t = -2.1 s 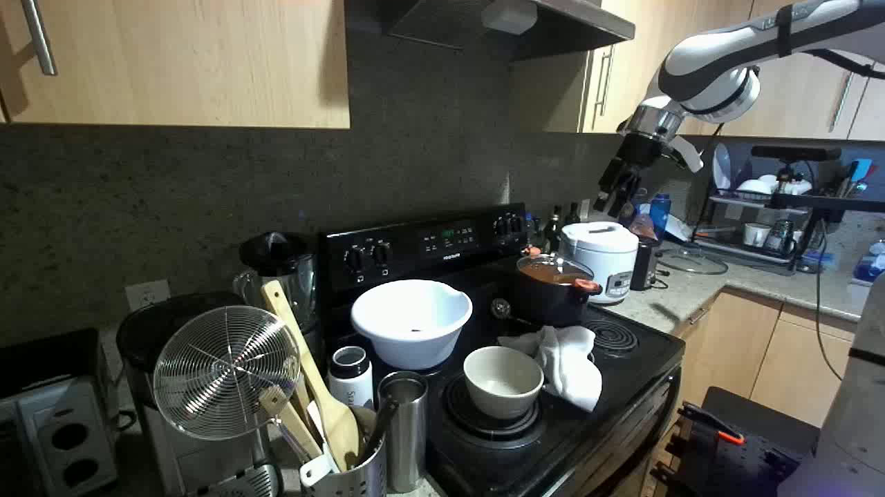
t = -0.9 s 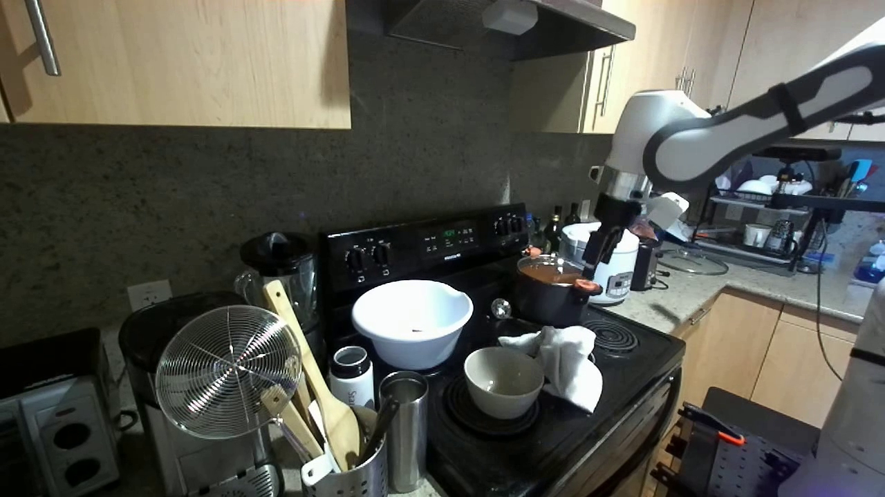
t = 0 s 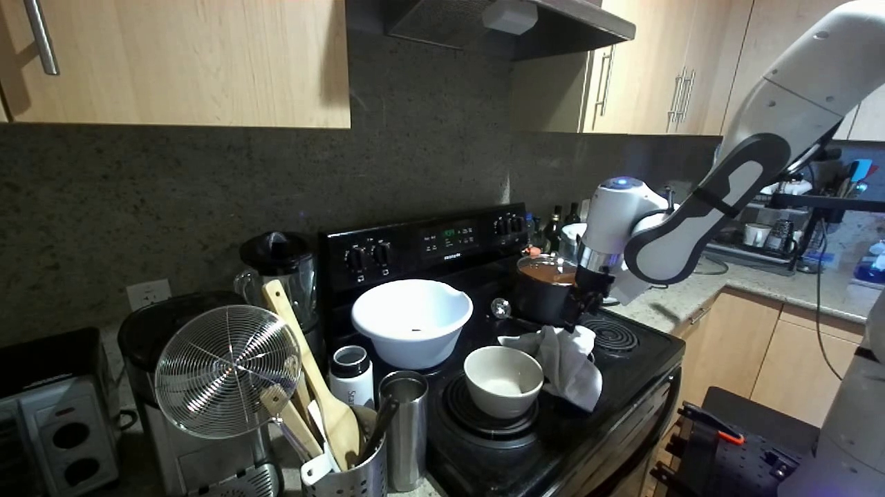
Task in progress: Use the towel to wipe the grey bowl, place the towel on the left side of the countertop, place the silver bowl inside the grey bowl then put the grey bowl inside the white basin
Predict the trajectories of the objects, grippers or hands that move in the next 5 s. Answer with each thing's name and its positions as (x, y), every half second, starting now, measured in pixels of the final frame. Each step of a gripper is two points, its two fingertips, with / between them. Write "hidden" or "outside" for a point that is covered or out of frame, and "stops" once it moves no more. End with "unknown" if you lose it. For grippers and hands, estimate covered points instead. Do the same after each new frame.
white towel: (564, 363) (564, 363) (563, 365) (562, 362) (555, 345) (543, 340) (530, 361) (523, 385) (526, 397) stops
gripper: (591, 313)/(570, 328) (583, 332)/(562, 347) (570, 350)/(560, 355) (564, 346)/(563, 347) (559, 303)/(558, 304) (547, 282)/(546, 283) (524, 301)/(523, 302) (512, 336)/(511, 337) (511, 362)/(511, 364) (512, 373)/(512, 375) (503, 363)/(502, 365)

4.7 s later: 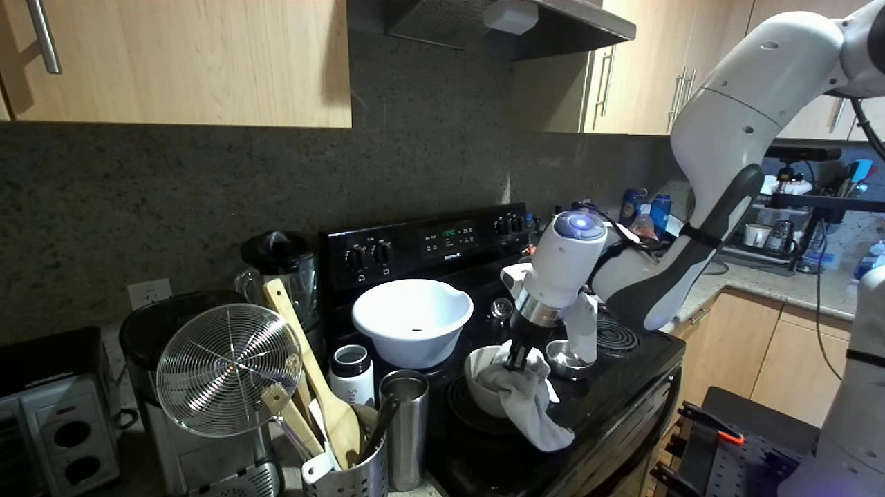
white towel: (527, 396) (527, 396) (528, 396) (526, 393) (526, 392) (525, 394) (524, 387) (524, 390) (525, 393) (523, 389) (483, 347)
gripper: (509, 367)/(508, 369) (501, 371)/(500, 374) (509, 383)/(509, 385) (507, 359)/(507, 361) (500, 359)/(498, 361) (499, 371)/(498, 372) (515, 347)/(513, 349) (502, 352)/(500, 354) (503, 382)/(501, 383) (507, 358)/(506, 359) (466, 282)/(464, 283)

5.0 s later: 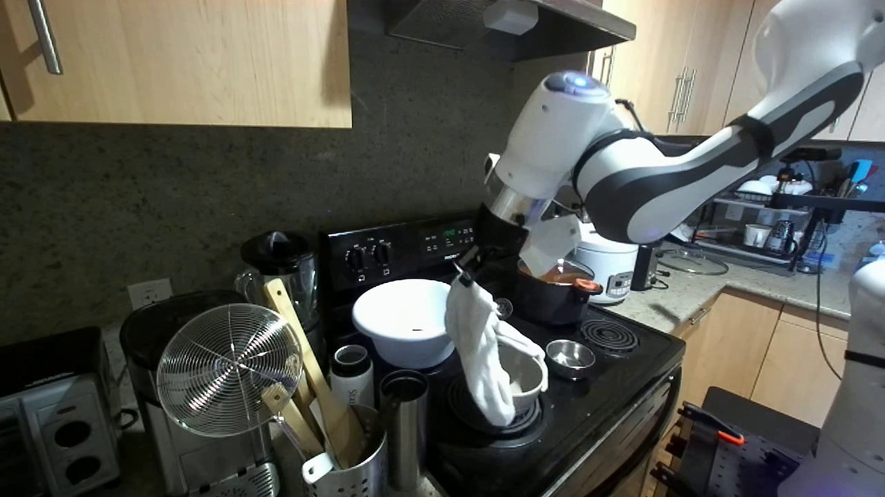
white towel: (483, 347) (372, 280) (357, 338) (353, 363) stops
gripper: (466, 282)/(464, 283) (391, 190)/(388, 190) (350, 254)/(347, 255) (343, 297)/(330, 305) (369, 253)/(336, 270) (455, 232)/(425, 248) (521, 261)/(494, 277) (567, 294)/(540, 312) (589, 324)/(563, 342) (595, 349)/(570, 368) (591, 362)/(575, 376)

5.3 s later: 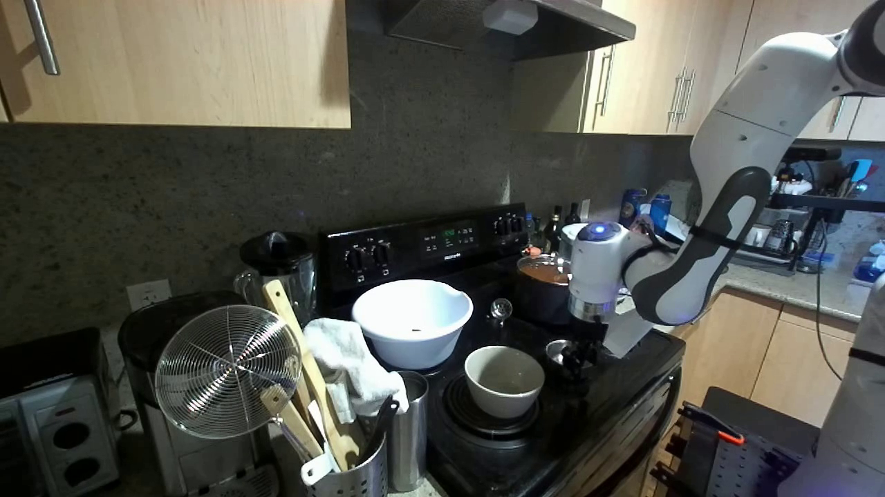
small silver bowl: (570, 359) (570, 359) (571, 359) (581, 363) (567, 349) (538, 315) (524, 318) (521, 340) (515, 366) (507, 380) (506, 383)
gripper: (590, 361)/(576, 375) (583, 351)/(564, 372) (575, 362)/(565, 376) (570, 375)/(569, 377) (553, 362)/(551, 364) (521, 323)/(520, 325) (513, 334)/(512, 337) (509, 357)/(508, 359) (505, 391)/(504, 394) (494, 396)/(492, 401) (497, 374)/(486, 397)

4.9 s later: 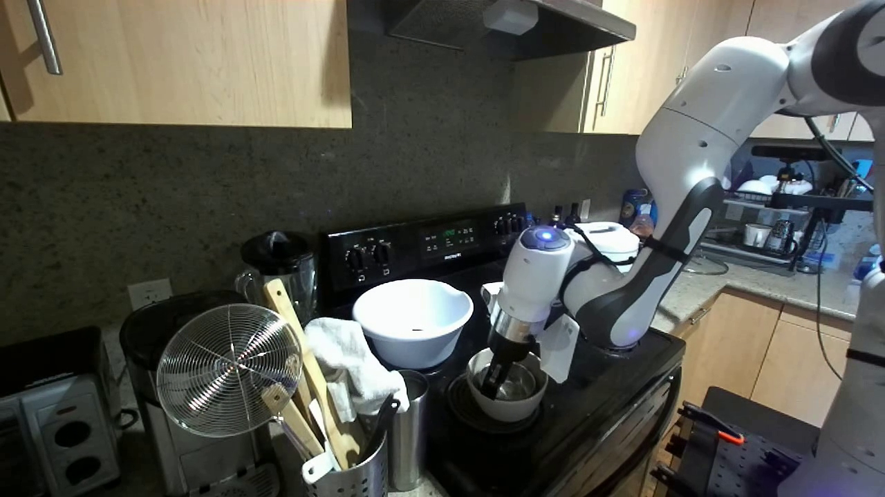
grey bowl: (506, 384) (505, 384) (504, 385) (503, 385) (503, 385) (503, 385) (502, 385) (514, 384) (516, 383) (509, 366) (507, 331)
small silver bowl: (506, 382) (505, 383) (503, 384) (502, 385) (502, 385) (502, 385) (502, 385) (514, 383) (516, 381) (509, 365) (507, 330)
gripper: (496, 380)/(487, 399) (498, 363)/(482, 392) (492, 352)/(475, 381) (491, 350)/(471, 378) (501, 365)/(483, 400) (510, 383)/(499, 424) (516, 406)/(509, 437) (508, 412)/(507, 419) (505, 410)/(504, 415) (496, 394)/(494, 398) (489, 350)/(486, 354)

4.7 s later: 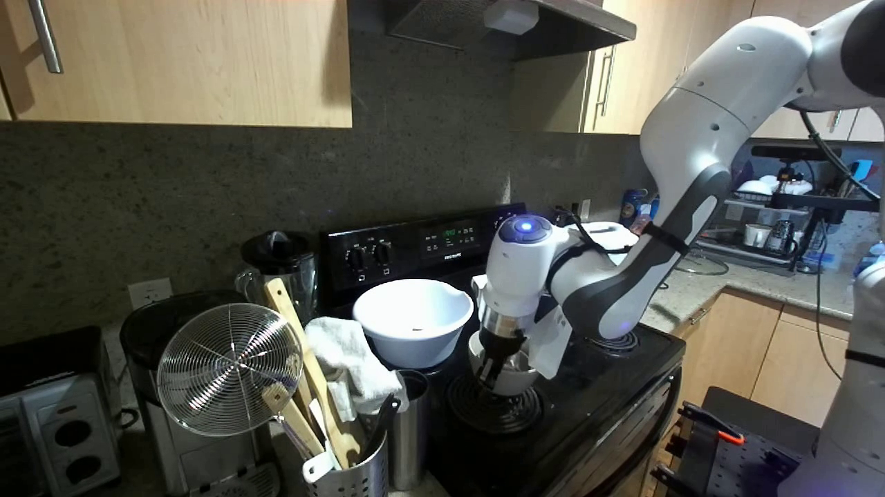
grey bowl: (506, 360) (507, 317) (487, 277) (447, 262) (424, 274) (419, 291) (418, 309) (418, 325) stops
small silver bowl: (506, 359) (507, 315) (487, 275) (447, 261) (424, 273) (419, 290) (418, 308) (418, 325) stops
gripper: (491, 382)/(489, 386) (492, 334)/(489, 338) (471, 293)/(469, 297) (428, 277)/(425, 280) (400, 289)/(398, 291) (398, 310)/(396, 313) (401, 329)/(399, 332) (405, 329)/(401, 334) (405, 309)/(387, 326) (405, 265)/(381, 283) (471, 230)/(448, 247)

